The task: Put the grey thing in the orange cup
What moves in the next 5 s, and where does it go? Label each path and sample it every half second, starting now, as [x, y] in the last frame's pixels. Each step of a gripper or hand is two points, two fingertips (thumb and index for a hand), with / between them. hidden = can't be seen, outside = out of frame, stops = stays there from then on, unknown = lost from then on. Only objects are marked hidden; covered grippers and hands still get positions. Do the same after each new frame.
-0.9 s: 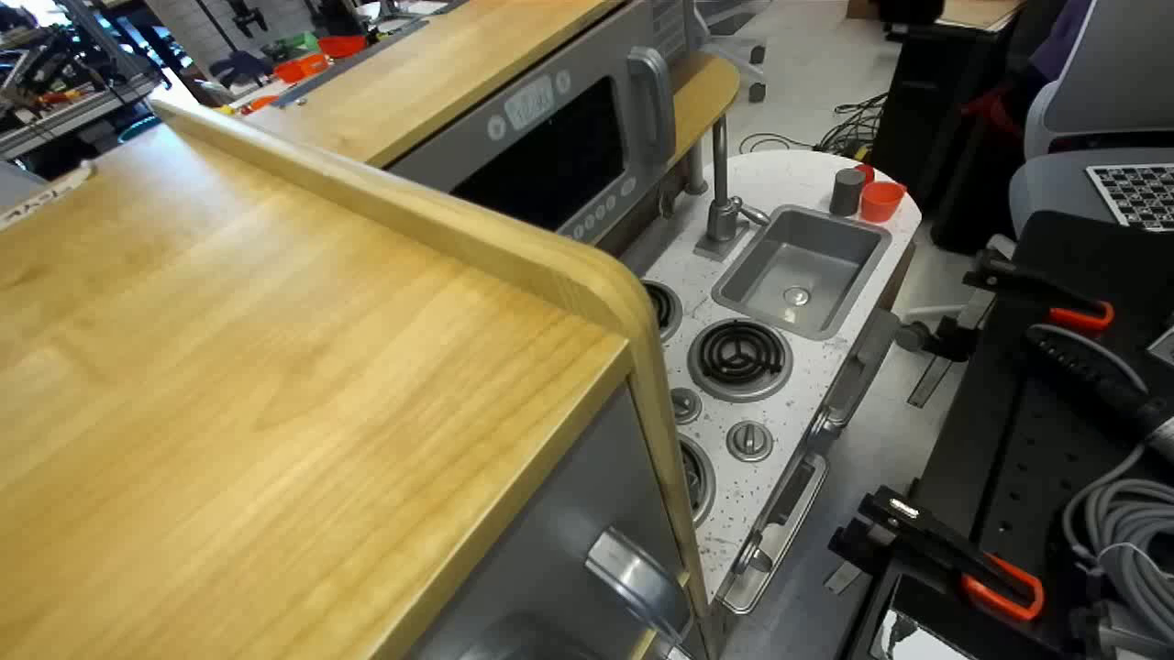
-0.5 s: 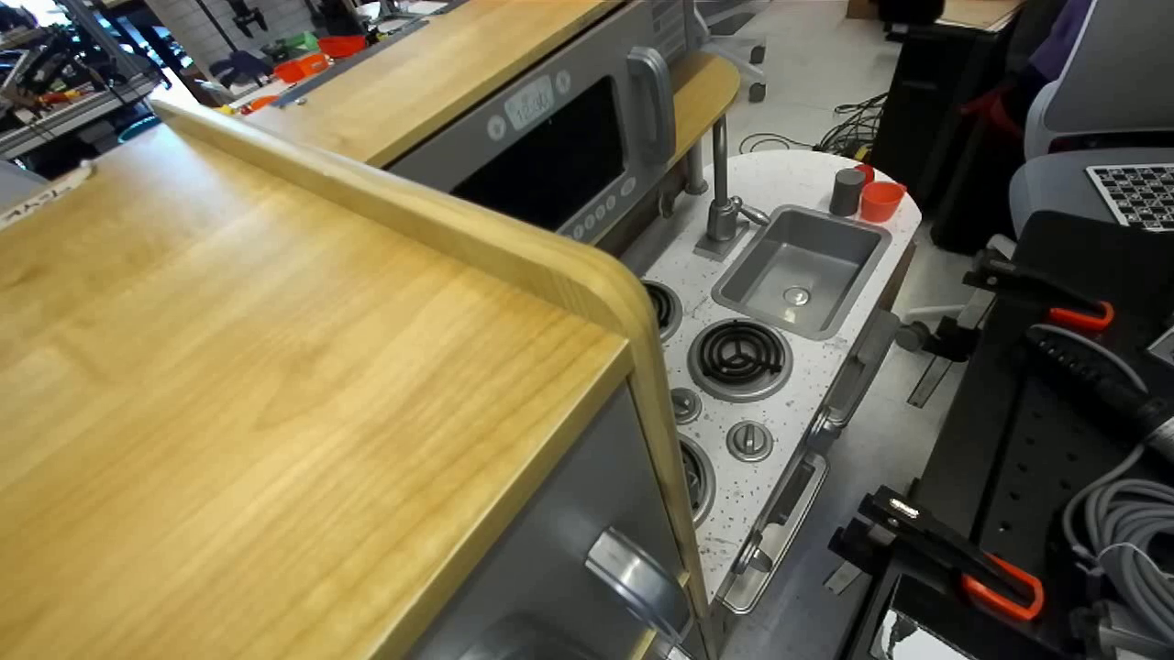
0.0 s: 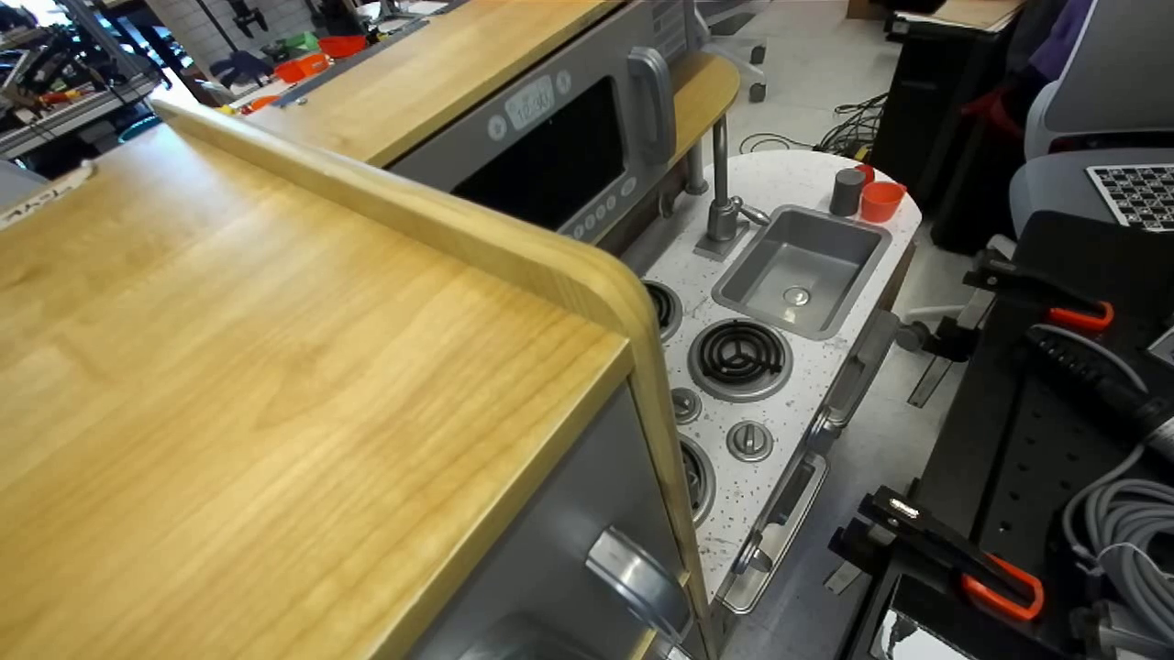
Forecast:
person's hand: outside outside outside outside outside outside [1163, 115]/[1163, 137] [1163, 109]/[1161, 133] [1158, 104]/[1159, 128] [1152, 97]/[1147, 126] [1159, 86]/[1139, 123]
gripper: outside outside outside outside/[960, 8] [997, 35]/[948, 64] [964, 87]/[925, 116] [939, 124]/[905, 155] [896, 139]/[867, 171] [879, 156]/[853, 188] [866, 166]/[842, 199] [854, 179]/[841, 197]

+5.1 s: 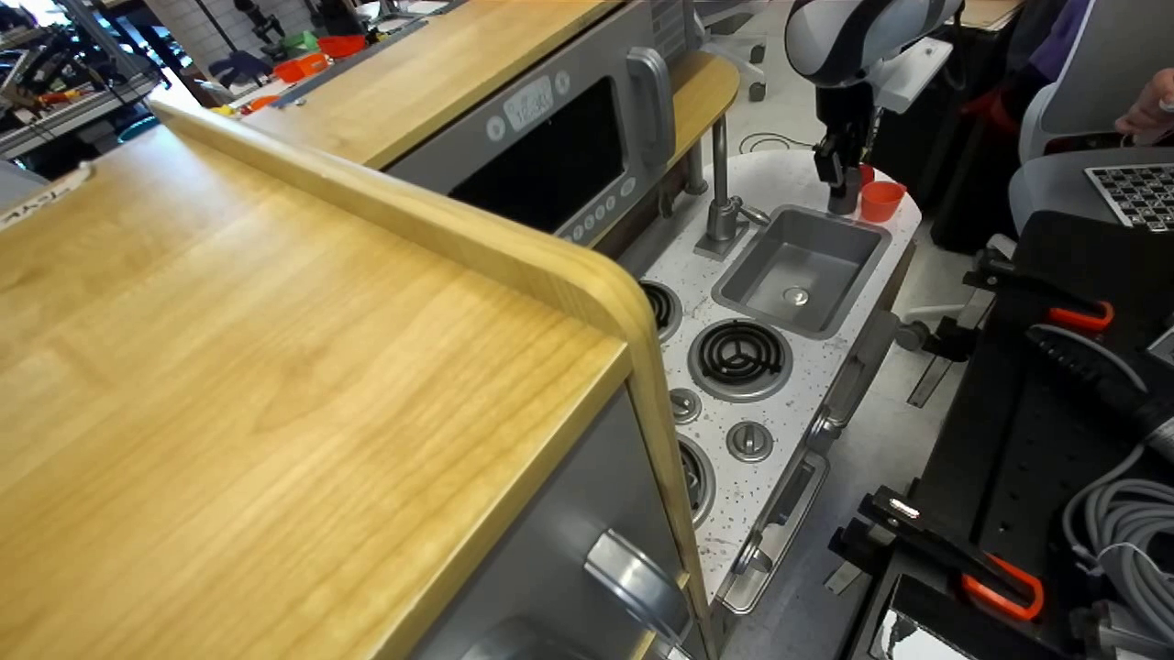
grey cylindrical cup: [844, 191] [833, 170] [836, 130] [878, 135] [915, 151] [922, 172] [909, 166] [899, 160] [890, 169] [884, 182] [882, 193]
gripper: [852, 179]/[840, 194] [840, 159]/[830, 173] [847, 118]/[834, 133] [890, 123]/[875, 137] [927, 139]/[912, 153] [934, 162]/[917, 176] [920, 160]/[902, 173] [911, 148]/[892, 161] [902, 157]/[883, 169] [898, 162]/[871, 180] [899, 135]/[860, 162]

